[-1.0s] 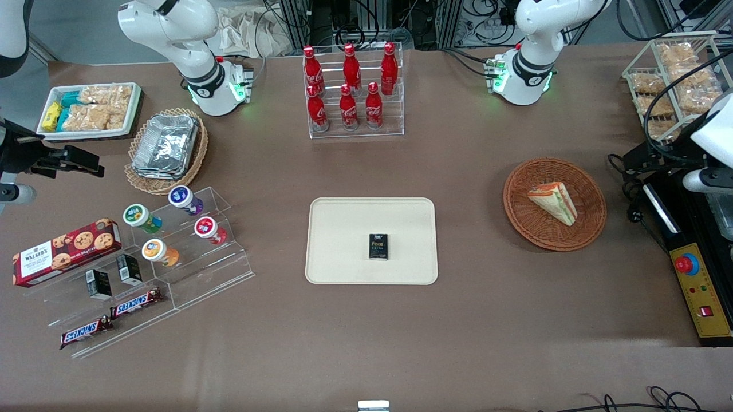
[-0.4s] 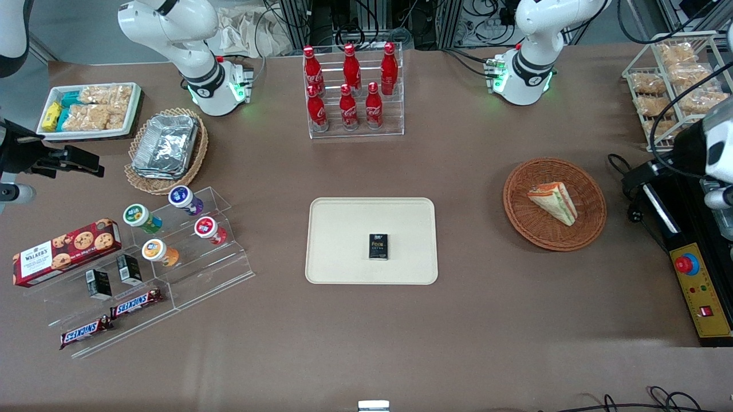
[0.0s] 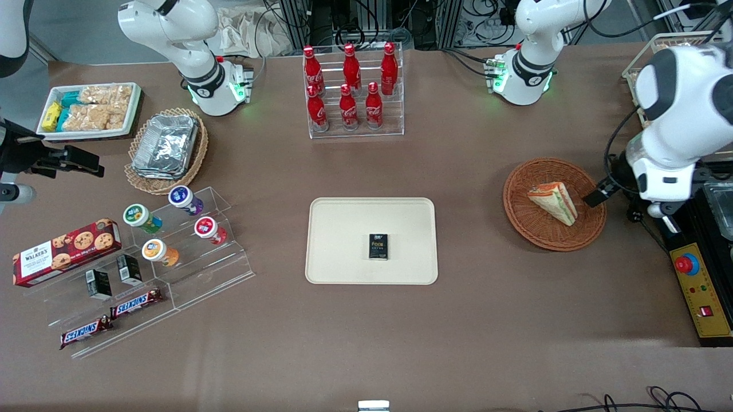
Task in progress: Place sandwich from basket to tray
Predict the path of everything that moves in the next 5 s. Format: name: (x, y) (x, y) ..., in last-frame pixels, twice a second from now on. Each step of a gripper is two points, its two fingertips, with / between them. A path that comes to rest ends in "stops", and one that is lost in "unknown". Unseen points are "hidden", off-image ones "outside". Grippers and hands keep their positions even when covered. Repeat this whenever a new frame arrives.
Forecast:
wrapped triangular sandwich: (554, 201) (554, 201) (554, 201) (562, 201) (578, 201) (587, 199) (556, 201) (477, 223) (439, 235) (427, 237) (424, 239)
gripper: (590, 202)/(616, 178) (567, 210)/(581, 184) (549, 209)/(562, 185) (550, 204)/(556, 194) (570, 198)/(574, 194) (600, 189)/(607, 185) (549, 183)/(557, 181) (468, 204)/(476, 204) (437, 217)/(444, 217) (421, 223)/(428, 223) (420, 227)/(434, 227)

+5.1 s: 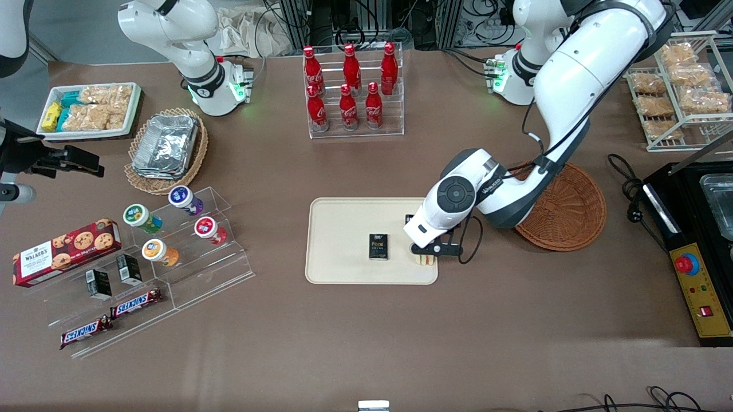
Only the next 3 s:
gripper: (418, 227)/(436, 228) (413, 228)/(444, 228) (418, 234)/(450, 233) (457, 245)/(493, 237) (521, 237)/(560, 223) (600, 225)/(643, 212) (646, 218)/(694, 209)

